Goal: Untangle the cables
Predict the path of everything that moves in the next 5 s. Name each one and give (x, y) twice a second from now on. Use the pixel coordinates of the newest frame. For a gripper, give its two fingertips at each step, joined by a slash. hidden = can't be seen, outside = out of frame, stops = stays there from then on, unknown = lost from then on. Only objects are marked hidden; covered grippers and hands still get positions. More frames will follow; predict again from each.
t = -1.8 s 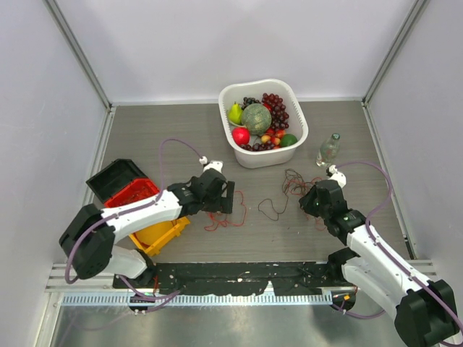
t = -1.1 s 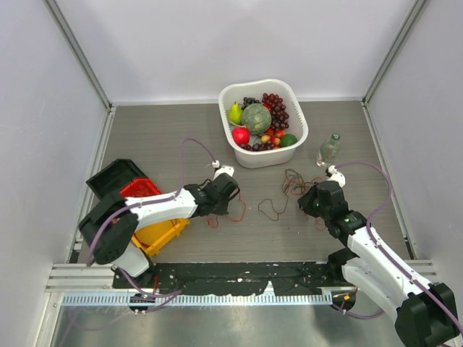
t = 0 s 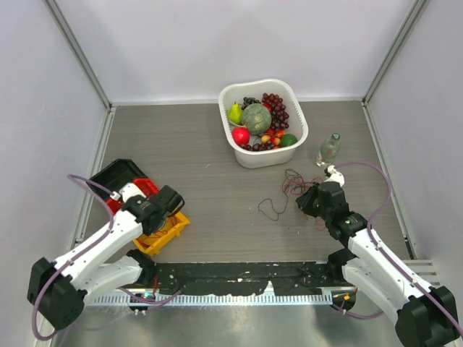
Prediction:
robot's left gripper: (152, 222)/(152, 222) (150, 229)/(159, 221) (142, 216)/(161, 201) (154, 224)/(169, 213) (171, 217)/(174, 215) (154, 200)/(154, 200) (158, 186)/(158, 186) (152, 173)/(152, 173) (151, 196)/(151, 196) (137, 208)/(160, 195) (141, 182)/(158, 181)

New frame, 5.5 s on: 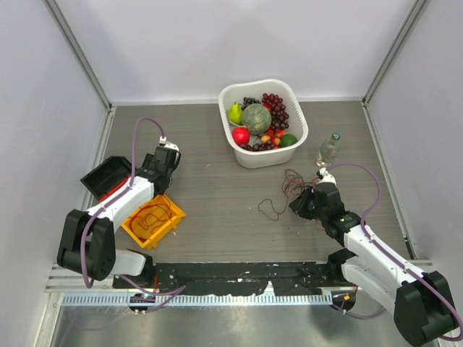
long brown cable: (284, 195) (284, 195) (284, 195) (284, 195) (284, 195) (284, 195) (284, 195) (284, 195) (285, 196) (277, 187) (201, 177)
dark coiled cable: (293, 183) (293, 183) (293, 183) (293, 183) (293, 183) (293, 183) (293, 183) (293, 183) (293, 183) (292, 183) (266, 200)
robot's left gripper: (142, 177)/(155, 182) (142, 178)/(148, 180) (139, 176)/(139, 176) (141, 192)/(142, 192) (142, 216)/(142, 216) (131, 209)/(147, 192) (206, 189)/(221, 188) (251, 214)/(270, 219) (268, 209)/(271, 208) (254, 192)/(254, 192) (148, 148)/(149, 148)
robot's right gripper: (291, 204)/(293, 205) (290, 204)/(293, 205) (290, 203)/(293, 204) (290, 205)/(293, 206) (291, 206)/(294, 207) (307, 191)/(310, 193) (313, 187)/(324, 193) (306, 191)/(317, 197) (304, 192)/(314, 198) (305, 194)/(314, 199) (317, 199)/(323, 204)

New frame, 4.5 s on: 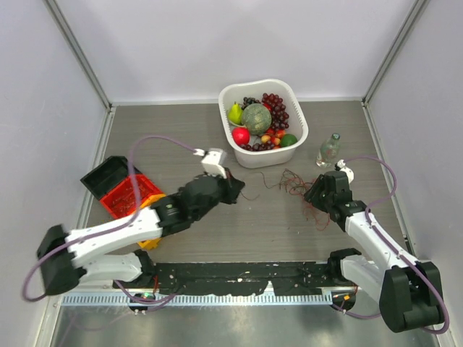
long brown cable: (276, 186) (193, 176) (193, 175) (194, 174) (189, 175) (185, 176) (181, 174) (181, 174) (172, 170) (151, 165) (138, 182)
dark coiled cable: (292, 183) (264, 202) (260, 205) (256, 208) (254, 210) (251, 212) (251, 211) (248, 211) (257, 202) (282, 183) (282, 186)
red cable: (312, 200) (318, 203) (320, 203) (322, 203) (324, 201) (327, 199) (327, 199) (326, 199) (324, 202) (320, 208) (323, 208)
robot's left gripper: (242, 181)/(242, 181) (128, 142)/(129, 142) (143, 138)/(144, 138) (139, 138)/(139, 138) (136, 140)/(136, 140) (120, 137)/(120, 137) (111, 136)/(112, 136) (113, 137)/(113, 137) (112, 137)/(112, 137) (48, 139)/(49, 139) (81, 136)/(81, 136)
robot's right gripper: (306, 195)/(315, 200) (320, 199)/(326, 204) (333, 185)/(341, 192) (270, 192)/(280, 199) (265, 195)/(271, 207) (257, 199)/(261, 209) (252, 196)/(265, 196) (252, 209)/(259, 206) (251, 205)/(251, 205) (328, 180)/(328, 180) (317, 175)/(318, 176)

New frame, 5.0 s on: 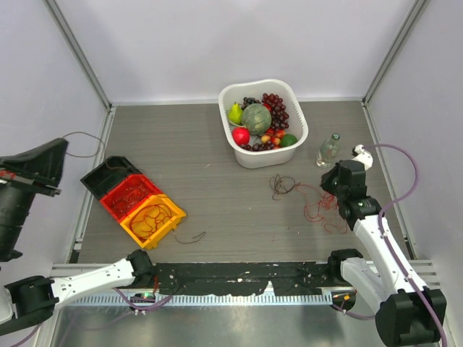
long brown cable: (133, 181) (189, 200) (193, 230) (194, 237) (194, 239) (202, 221) (166, 161) (123, 151) (109, 150) (111, 147) (114, 164)
robot's left gripper: (70, 137)/(70, 137) (205, 156)/(205, 157) (201, 223)/(201, 223) (195, 222)/(206, 227) (190, 231)/(206, 234) (209, 219)/(210, 219) (151, 134)/(151, 134) (110, 130)/(110, 130) (94, 118)/(95, 118) (94, 126)/(94, 126) (104, 158)/(104, 158)
robot's right gripper: (323, 176)/(324, 177) (291, 187)/(293, 188) (290, 192)/(292, 192) (290, 191)/(292, 192) (290, 192)/(292, 193) (291, 192)/(292, 192) (289, 193)/(291, 193) (285, 195)/(286, 195) (283, 196)/(284, 196) stops

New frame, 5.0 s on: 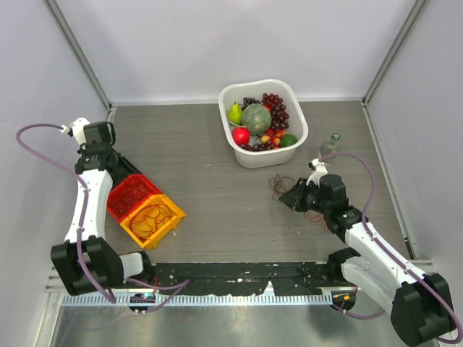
long brown cable: (114, 165) (114, 168) (126, 163) (120, 171) hidden (129, 166) hidden (111, 173) (113, 178) stops
dark coiled cable: (282, 186) (282, 186) (282, 186) (282, 186) (282, 186) (282, 186) (282, 186) (282, 186) (282, 186) (282, 186) (253, 203)
robot's left gripper: (104, 159)/(104, 159) (100, 174)/(108, 165) (116, 167)/(130, 151) (153, 163)/(175, 155) (135, 154)/(150, 152) (135, 156)/(151, 155) (141, 162)/(142, 162) (103, 175)/(104, 175) (108, 181)/(117, 167) (201, 171)/(217, 171) (223, 207)/(236, 214)
robot's right gripper: (280, 198)/(281, 198) (280, 197)/(281, 197) (292, 192)/(295, 193) (291, 189)/(299, 191) (289, 188)/(297, 189) (288, 190)/(296, 191) (287, 190)/(295, 191) (286, 191)/(293, 192) (288, 190)/(296, 191) (283, 185)/(296, 188) (253, 204)/(255, 203)

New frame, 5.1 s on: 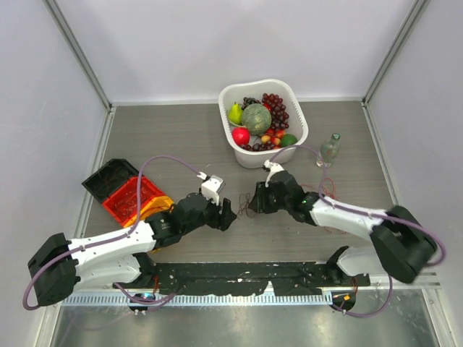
dark coiled cable: (249, 205) (250, 212) (198, 170) (142, 163) (115, 174) (114, 176) stops
red cable: (323, 208) (323, 208) (323, 208) (323, 208) (323, 208) (323, 208) (319, 208) (313, 208) (309, 210) (306, 211) (284, 208)
robot's left gripper: (222, 207)/(236, 215) (246, 200)/(259, 206) (222, 185)/(223, 185) (115, 151)/(115, 151) (104, 184)/(106, 171) (149, 168)/(163, 155) (241, 213)/(252, 222) (235, 208)/(251, 217) (275, 210)/(292, 206) (288, 206)/(288, 206) (255, 196)/(256, 196)
robot's right gripper: (250, 205)/(257, 204) (277, 189)/(293, 191) (282, 194)/(299, 195) (282, 197)/(298, 198) (283, 196)/(300, 197) (324, 186)/(337, 195) (308, 197)/(313, 200) (264, 207)/(276, 209) (330, 175)/(344, 189) (325, 182)/(340, 192) (272, 206)/(286, 207)

